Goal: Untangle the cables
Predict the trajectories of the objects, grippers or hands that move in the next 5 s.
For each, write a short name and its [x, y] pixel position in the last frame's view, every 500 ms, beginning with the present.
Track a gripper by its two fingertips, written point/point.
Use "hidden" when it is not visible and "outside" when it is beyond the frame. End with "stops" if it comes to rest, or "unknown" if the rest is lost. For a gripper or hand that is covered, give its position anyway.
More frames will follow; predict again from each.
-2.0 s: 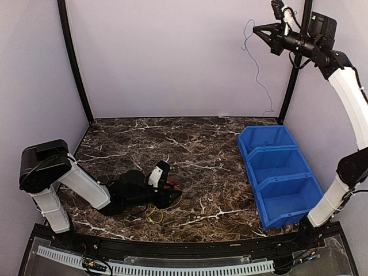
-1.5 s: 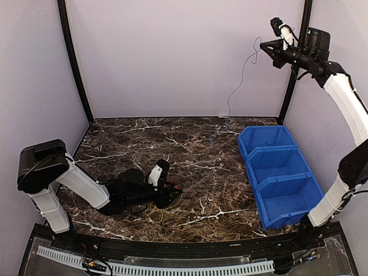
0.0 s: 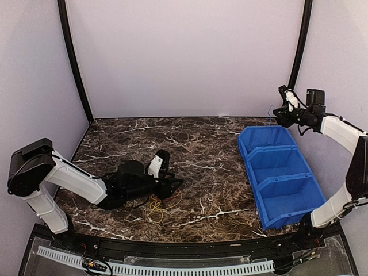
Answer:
blue cable: [266, 133] [263, 141] [261, 143] [260, 143] [260, 143] hidden hidden hidden [260, 143] stops
red cable: [165, 190] [165, 190] [165, 190] [165, 190] [165, 190] [165, 190] [165, 190] [165, 188] [165, 172] [163, 150] [175, 119]
red cable: [165, 191] [165, 191] [165, 191] [165, 191] [165, 191] [165, 191] [165, 191] [165, 192] [166, 182] [170, 183] [171, 181]
red cable: [166, 193] [166, 193] [166, 193] [166, 193] [166, 193] [166, 193] [166, 193] [165, 193] [166, 185] [171, 186] [173, 184]
yellow cable: [162, 205] [162, 205] [162, 205] [162, 205] [162, 205] [162, 205] [162, 205] [162, 203] [163, 190] [169, 188] [173, 185]
robot's left gripper: [174, 175]/[183, 181] [173, 171]/[182, 177] [170, 169]/[181, 175] [153, 165]/[163, 168] [141, 179]/[151, 180] [135, 184]/[147, 185] [133, 181]/[144, 181] [136, 178]/[147, 179] [148, 159]/[158, 166] [173, 167]/[176, 169] [173, 171]/[174, 173]
robot's right gripper: [274, 112]/[274, 112] [269, 135]/[271, 135] [270, 125]/[277, 122] [233, 123]/[237, 115] [188, 163]/[189, 154] [178, 175]/[179, 167] [169, 180]/[170, 172] [169, 176]/[169, 176] [161, 144]/[161, 144] [161, 139]/[161, 139] [182, 57]/[182, 57]

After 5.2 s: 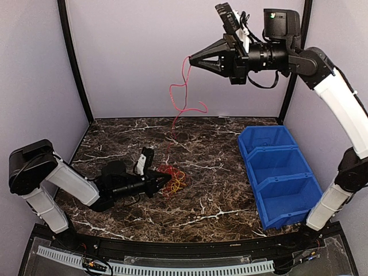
red cable: [182, 106] [193, 168] [191, 160] [188, 155] [183, 148] [153, 143] [137, 129] [102, 72] [116, 108] [133, 136] [159, 151]
red cable: [171, 178] [175, 185] [175, 185] [175, 185] [175, 184] [171, 184] [166, 188] [165, 191] stops
red cable: [173, 182] [175, 189] [175, 189] [175, 189] [175, 189] [173, 188] [169, 191] stops
yellow cable: [174, 183] [175, 190] [175, 190] [175, 190] [174, 188] [172, 189] [170, 192] stops
robot's left gripper: [170, 176]/[171, 176] [159, 169]/[160, 169] [168, 159]/[176, 167] [176, 153]/[181, 159] [174, 139]/[174, 139] [151, 112]/[151, 112] [133, 102]/[133, 102] [73, 14]/[73, 14] [113, 75]/[113, 75] [129, 106]/[130, 106] [156, 130]/[157, 130]
robot's right gripper: [191, 61]/[191, 61] [204, 146]/[204, 146] [203, 135]/[203, 135] [203, 133]/[203, 133] [205, 144]/[206, 133] [183, 170]/[185, 157] [170, 184]/[170, 184] [171, 191]/[171, 191] [173, 178]/[173, 170] [177, 142]/[178, 128] [169, 133]/[171, 119]

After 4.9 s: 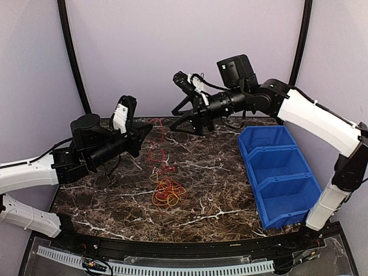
red cable: [158, 151] [168, 156] [193, 136] [225, 133] [263, 144] [287, 121] [290, 128] [277, 166] [275, 171] stops
robot's left gripper: [152, 126]/[152, 126] [161, 131]/[161, 131] [155, 126]/[166, 135] [157, 115]/[172, 124] [145, 121]/[160, 126] [144, 118]/[159, 123] [142, 117]/[157, 122] [141, 117]/[157, 122] [143, 119]/[158, 124] [149, 134]/[162, 138] [155, 161]/[163, 165]
robot's right gripper: [171, 128]/[174, 113] [166, 134]/[168, 130] [179, 122]/[179, 122] [242, 96]/[242, 96] [285, 123]/[285, 123] [299, 103]/[299, 103] [303, 104]/[303, 103] [288, 150]/[293, 144] [274, 142]/[281, 133] [229, 148]/[231, 140] [194, 160]/[195, 153]

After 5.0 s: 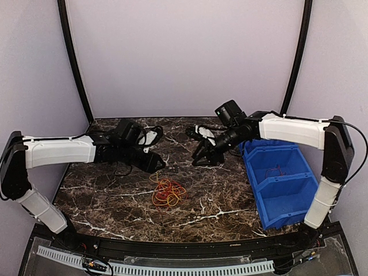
red cable: [167, 191] [167, 191] [167, 191] [171, 186] [171, 180] [170, 182] [166, 181] [139, 152] [136, 150] [140, 156] [122, 133]
robot's left gripper: [157, 162]/[165, 166] [159, 179]/[166, 183] [165, 180]/[167, 181] [168, 172]/[168, 173] [162, 167]/[163, 167] [157, 171]/[157, 171] [154, 157]/[154, 157] [101, 74]/[101, 74] [114, 120]/[114, 120] [110, 118]/[111, 118] [103, 74]/[103, 74]
robot's right gripper: [193, 164]/[193, 158] [192, 184]/[192, 177] [192, 183]/[191, 176] [192, 183]/[191, 175] [182, 158]/[185, 146] [170, 170]/[173, 161] [167, 179]/[168, 178] [169, 187]/[170, 186] [169, 189]/[171, 185] [169, 178]/[172, 168] [161, 190]/[163, 178]

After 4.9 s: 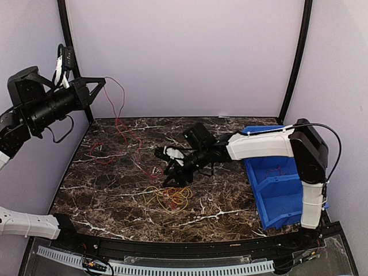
red cable: [122, 138] [120, 98] [87, 91] [58, 103] [97, 112] [114, 147] [119, 143] [121, 142] [145, 126] [187, 107] [243, 105]
red cable: [175, 195] [179, 198] [175, 196] [184, 193] [185, 188] stops
yellow cable: [170, 197] [168, 197] [168, 193] [178, 190] stops
robot's left gripper: [104, 81]/[105, 81] [90, 14]/[90, 13] outside [29, 3]/[29, 2] [64, 63]/[65, 63] [93, 95]/[93, 95] [97, 94]/[97, 94] [94, 91]/[94, 91] [83, 103]/[86, 97] [84, 109]/[95, 102] [126, 105]/[143, 106]
robot's right gripper: [164, 186]/[165, 174] [164, 197]/[164, 196] [159, 195]/[160, 191] [172, 190]/[173, 182] [168, 164]/[168, 150] [155, 135]/[159, 118] [134, 161]/[138, 145] [123, 158]/[126, 149] [135, 149]/[135, 148] [184, 84]/[184, 84] [241, 85]/[241, 85]

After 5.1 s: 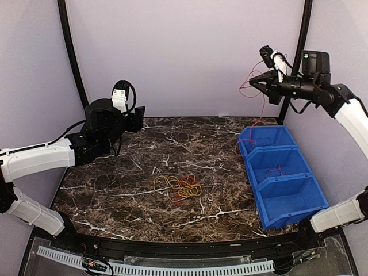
red cable: [251, 106] [271, 105] [285, 106] [287, 125] [281, 152] [275, 161] [273, 164] [278, 164] [277, 164] [279, 161] [271, 166]
robot's left gripper: [127, 106]/[143, 108] [116, 113]/[133, 115] [114, 111]/[132, 113] [114, 110]/[131, 112] [114, 110]/[131, 111] [114, 109]/[131, 110] [115, 109]/[132, 110] [120, 113]/[137, 114] [124, 115]/[140, 117] [135, 118]/[148, 121] [213, 159]/[220, 168]
robot's right gripper: [250, 82]/[250, 82] [275, 114]/[275, 113] [291, 97]/[291, 97] [295, 108]/[295, 107] [283, 145]/[283, 145] [277, 159]/[277, 159] [276, 171]/[281, 164] [286, 159]/[292, 149] [288, 180]/[293, 169] [285, 171]/[290, 157] [281, 168]/[283, 150]

